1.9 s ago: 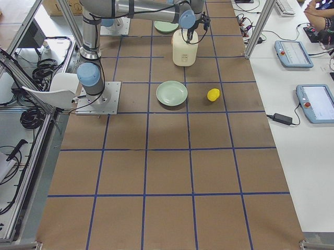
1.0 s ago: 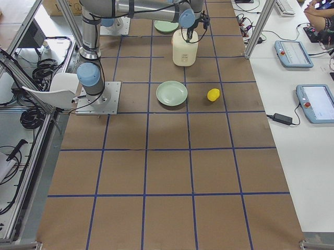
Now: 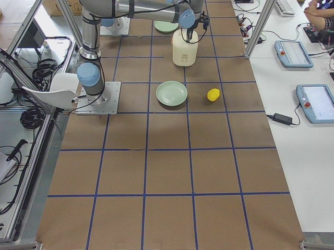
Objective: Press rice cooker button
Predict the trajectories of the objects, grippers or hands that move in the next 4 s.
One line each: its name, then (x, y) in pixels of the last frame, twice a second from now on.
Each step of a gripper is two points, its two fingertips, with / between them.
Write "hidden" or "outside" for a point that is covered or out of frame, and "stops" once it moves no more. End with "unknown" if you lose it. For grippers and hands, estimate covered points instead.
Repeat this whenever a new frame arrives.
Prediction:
cream rice cooker: (185, 48) (185, 47) (185, 47) (185, 44) (185, 37) stops
robot gripper: (187, 43)/(188, 43) (189, 39)/(190, 39) (190, 36)/(192, 36) (194, 32)/(195, 32) (199, 26)/(200, 26) (193, 33)/(194, 33) (188, 39)/(189, 39) (186, 41)/(187, 41) (184, 43)/(186, 43)

